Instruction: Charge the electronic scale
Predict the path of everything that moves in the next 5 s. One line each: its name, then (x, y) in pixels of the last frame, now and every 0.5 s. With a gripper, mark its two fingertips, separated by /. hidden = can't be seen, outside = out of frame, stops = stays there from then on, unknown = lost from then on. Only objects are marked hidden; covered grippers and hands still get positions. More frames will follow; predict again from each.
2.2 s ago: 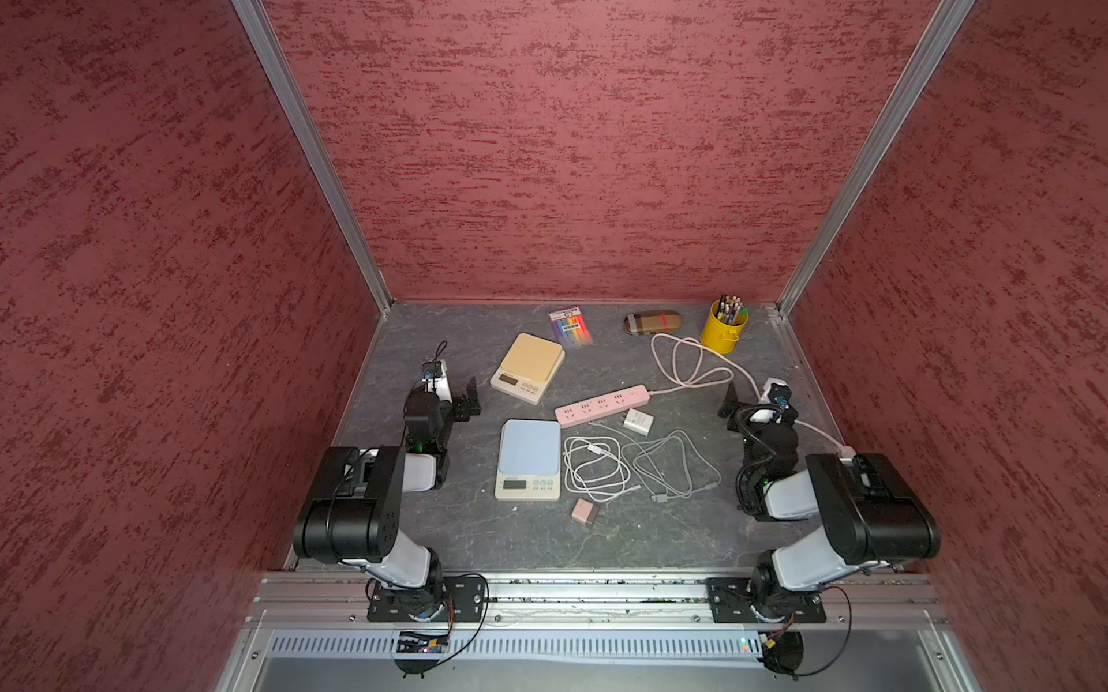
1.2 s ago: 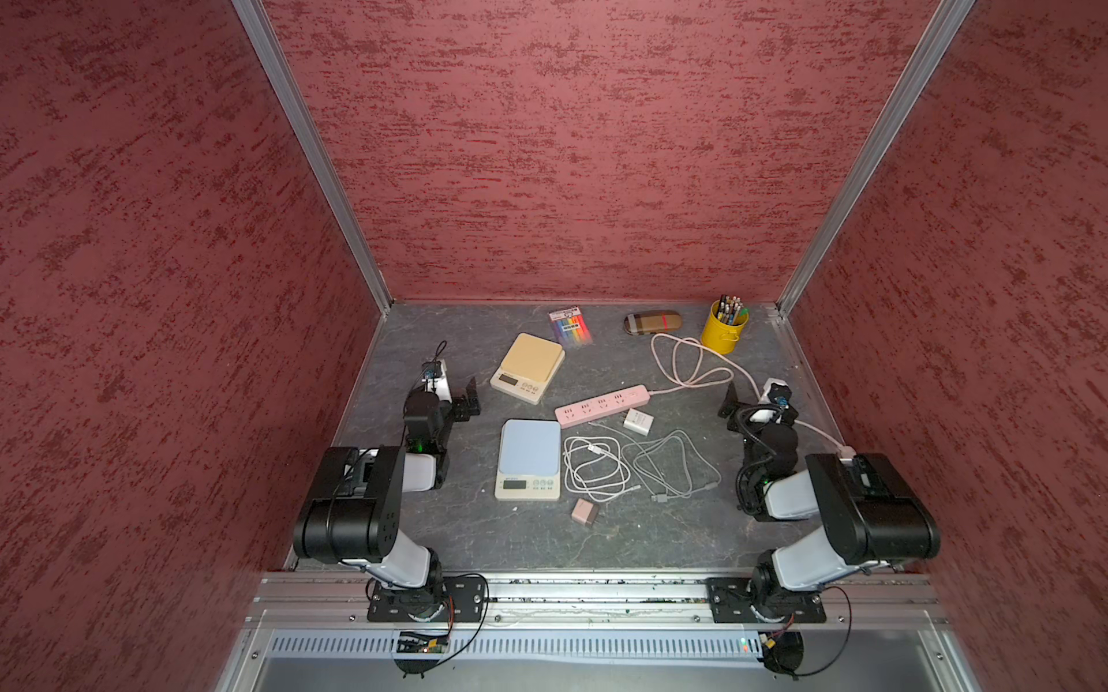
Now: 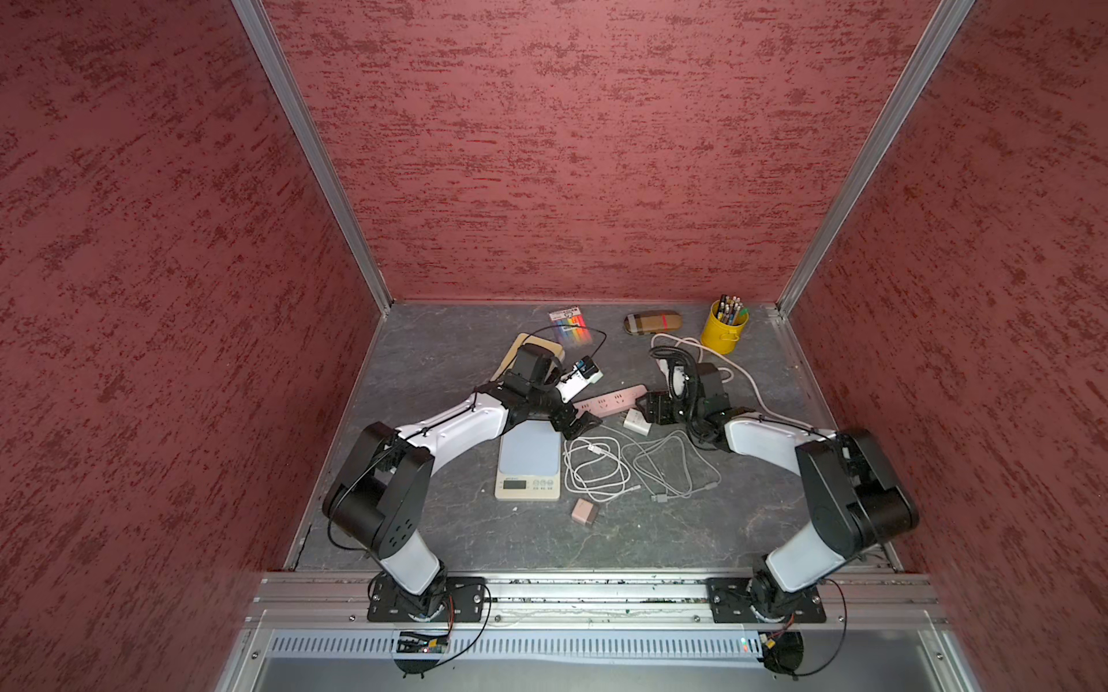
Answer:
white charger block: (637, 422) (637, 422) (636, 421) (631, 416) (618, 404) (601, 392) (591, 381) (574, 352) (581, 348) (586, 345) (579, 320)
robot's left gripper: (580, 389)/(600, 421) (571, 397)/(591, 426) (566, 391)/(588, 414) (536, 378)/(563, 379) (561, 391)/(579, 386) (595, 397)/(599, 394) (579, 381)/(583, 377) (565, 351)/(567, 347) (576, 352)/(577, 348) (579, 353)/(580, 350) (533, 358)/(547, 348)
robot's right gripper: (638, 400)/(663, 398) (631, 409)/(653, 392) (630, 429)/(648, 408) (632, 432)/(642, 419) (612, 407)/(623, 392) (593, 409)/(604, 393) (591, 406)/(617, 380) (593, 369)/(606, 369) (589, 358)/(591, 363) (588, 349)/(588, 351) (580, 327)/(587, 322)

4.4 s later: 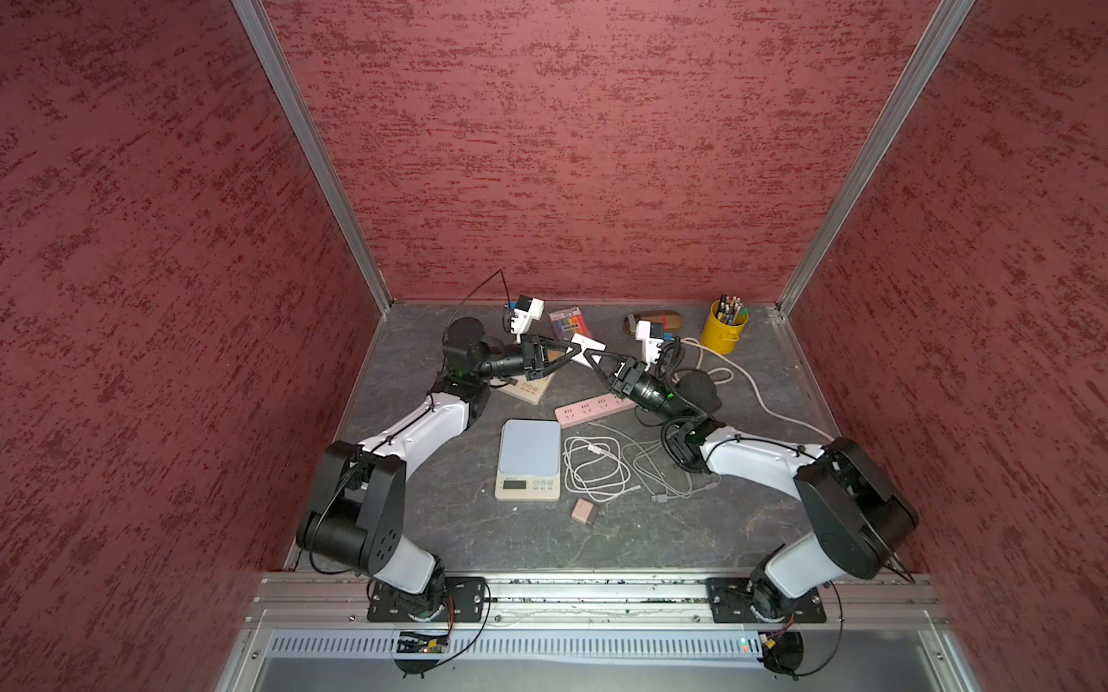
white charger block: (587, 349) (581, 325) hidden hidden (623, 417) hidden hidden hidden (613, 431) stops
pink power strip: (602, 407) (602, 407) (602, 407) (606, 411) (611, 429) (613, 439) stops
robot's left gripper: (579, 353)/(580, 350) (552, 361)/(561, 352) (535, 399)/(561, 389) (541, 420)/(569, 413) (537, 416)/(567, 412) (548, 413)/(574, 413) (554, 419)/(578, 417) stops
robot's right gripper: (588, 350)/(588, 351) (582, 341)/(587, 338) (598, 367)/(603, 359) (621, 379)/(626, 371) (628, 418)/(633, 410) (633, 397)/(637, 387) (638, 413)/(640, 402) (619, 431)/(619, 420) stops

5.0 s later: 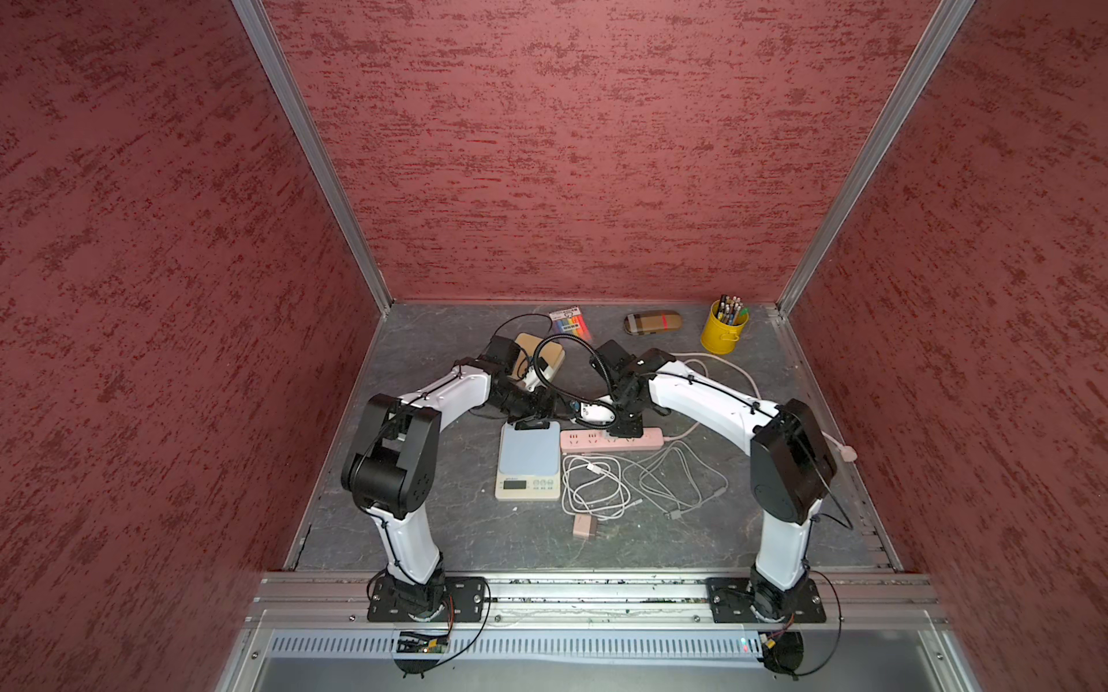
robot's left gripper: (550, 425)/(572, 418) (550, 426)/(572, 419) (552, 428)/(573, 421) (552, 430)/(574, 422) (549, 417)/(571, 412) (613, 451)/(629, 473) (661, 504)/(670, 521) (668, 511)/(673, 521) (672, 514)/(680, 530) (678, 521)/(678, 523) (647, 456)/(649, 458)
robot's right gripper: (616, 433)/(615, 423) (617, 433)/(616, 422) (614, 434)/(613, 424) (612, 434)/(611, 424) (595, 406)/(604, 377) (646, 384)/(674, 376) (692, 422)/(718, 430) (695, 427)/(718, 437) (699, 421)/(720, 434) (703, 422)/(724, 435) (707, 387)/(717, 395)

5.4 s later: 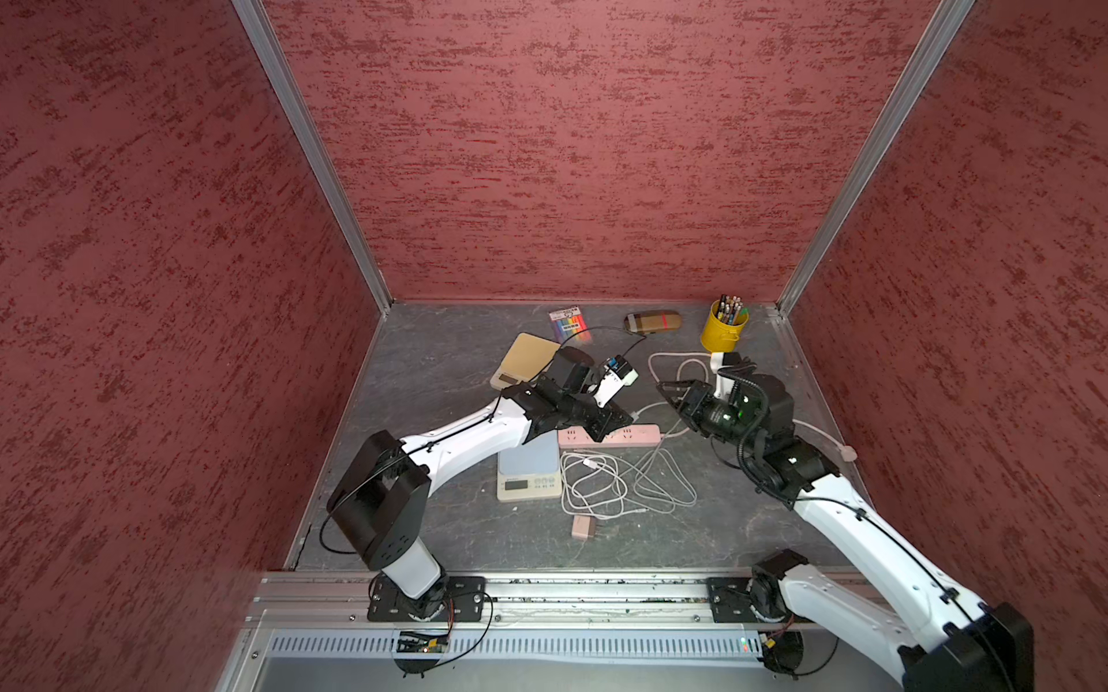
robot's left gripper: (630, 420)/(631, 421) (626, 417)/(627, 418) (626, 416)/(628, 418) (626, 419)/(627, 421) (595, 407)/(612, 421) (565, 417)/(582, 416) (580, 422)/(594, 419) (594, 427)/(601, 422) (590, 427)/(596, 422) stops
robot's right gripper: (659, 384)/(666, 392) (636, 404)/(642, 415) (626, 405)/(632, 415) (627, 408)/(629, 411) (627, 386)/(630, 389) (604, 385)/(609, 386) (609, 396)/(614, 397) (607, 403)/(613, 404) stops

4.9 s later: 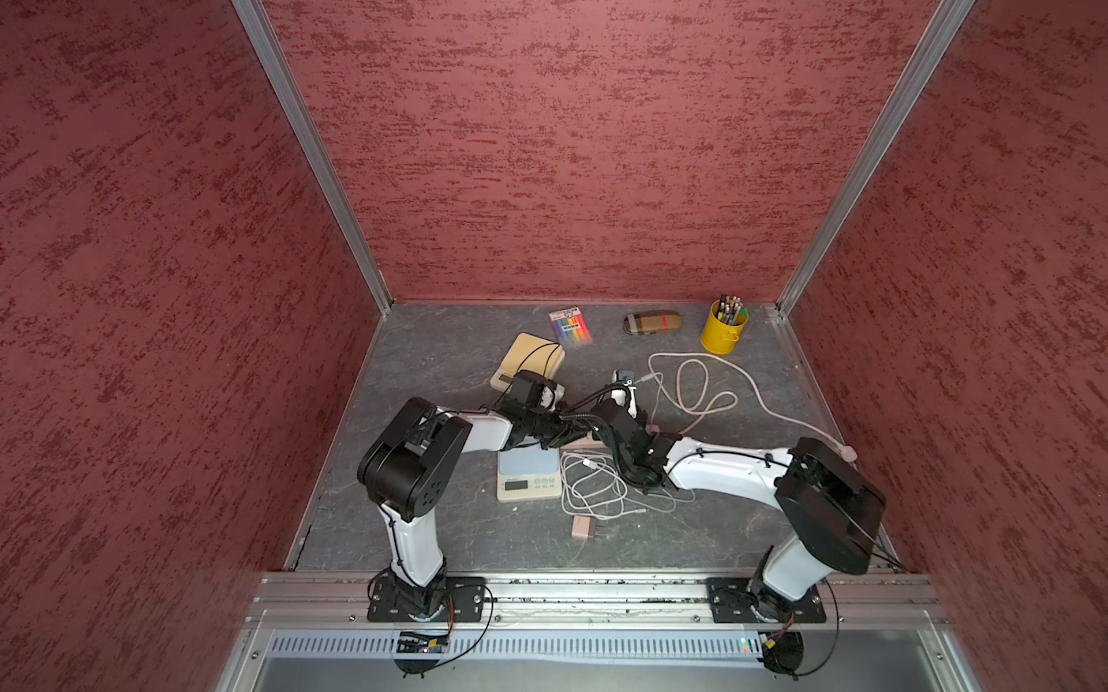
robot's left gripper: (586, 432)/(591, 428) (586, 429)/(590, 425) (586, 427)/(589, 423) (585, 422)/(588, 419) (586, 421)/(589, 418) (584, 419)/(590, 415) (618, 437)/(631, 449) (616, 435)/(627, 444) (626, 457)/(635, 471) (665, 471)/(668, 482) (660, 476)/(662, 486)
robot's right gripper: (607, 404)/(612, 404) (608, 411)/(614, 410) (607, 411)/(613, 410) (607, 419)/(613, 419) (600, 437)/(611, 435) (626, 412)/(645, 416) (664, 456)/(683, 465) (651, 442)/(666, 441) (671, 441)/(688, 440) (703, 429)/(720, 436) (700, 433)/(715, 440)

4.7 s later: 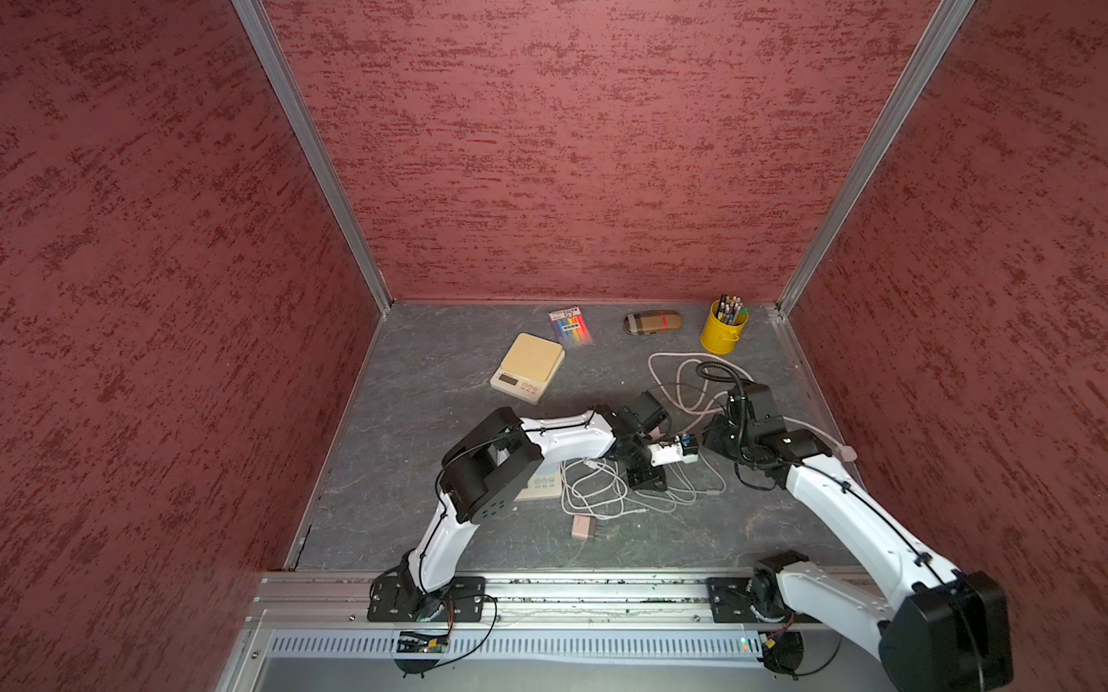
grey USB cable: (673, 474) (671, 475) (669, 476) (665, 476) (663, 476) (661, 472) (651, 459) (648, 457) (649, 459) stops
robot's left gripper: (662, 479)/(664, 490) (658, 476)/(660, 487) (659, 479)/(659, 481) (648, 439)/(649, 441) (635, 423)/(637, 425) (623, 414)/(636, 437) (599, 390)/(605, 401) (597, 395)/(601, 404) (601, 403)/(602, 405) (605, 411)/(608, 415) (608, 413)/(611, 418)
robot's right gripper: (704, 431)/(721, 439) (699, 433)/(713, 440) (704, 420)/(716, 429) (687, 418)/(692, 430) (639, 412)/(646, 424) (633, 400)/(633, 401) (602, 369)/(602, 369) (597, 376)/(598, 376) (598, 376)/(598, 376) (609, 379)/(616, 381) (613, 391)/(619, 394)

